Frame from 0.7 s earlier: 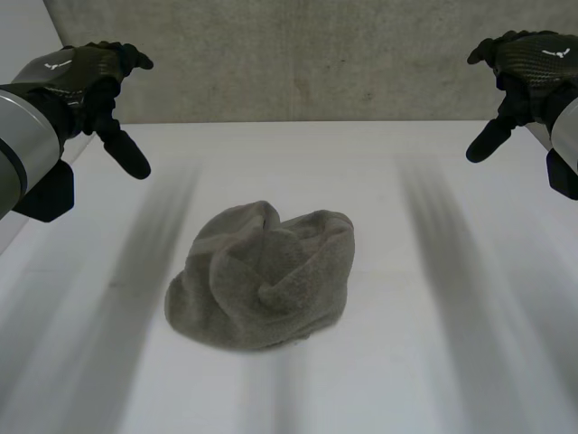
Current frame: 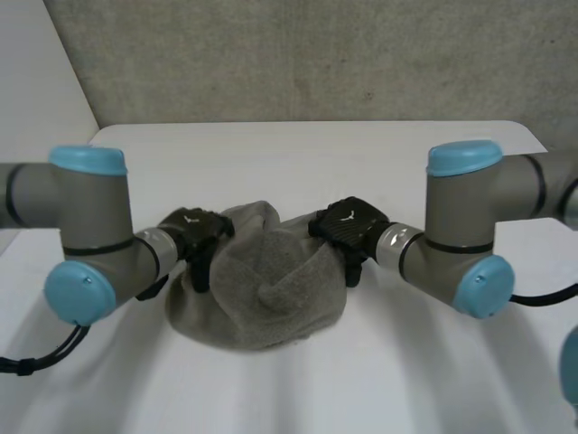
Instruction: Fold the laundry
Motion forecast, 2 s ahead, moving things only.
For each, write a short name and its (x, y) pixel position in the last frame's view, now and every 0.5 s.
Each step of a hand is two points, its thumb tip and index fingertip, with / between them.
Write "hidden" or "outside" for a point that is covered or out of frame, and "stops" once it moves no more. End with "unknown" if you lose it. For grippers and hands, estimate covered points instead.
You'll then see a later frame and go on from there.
gray towel: (263, 278) (277, 175) (282, 210) (286, 272) (290, 273)
left robot hand: (201, 288)/(229, 232) (198, 208)/(213, 173) (173, 298)/(197, 241) (174, 353)/(206, 287) (195, 305)/(220, 250)
right robot hand: (351, 284)/(312, 231) (367, 194)/(345, 160) (411, 264)/(372, 217) (434, 306)/(388, 250) (435, 284)/(399, 230)

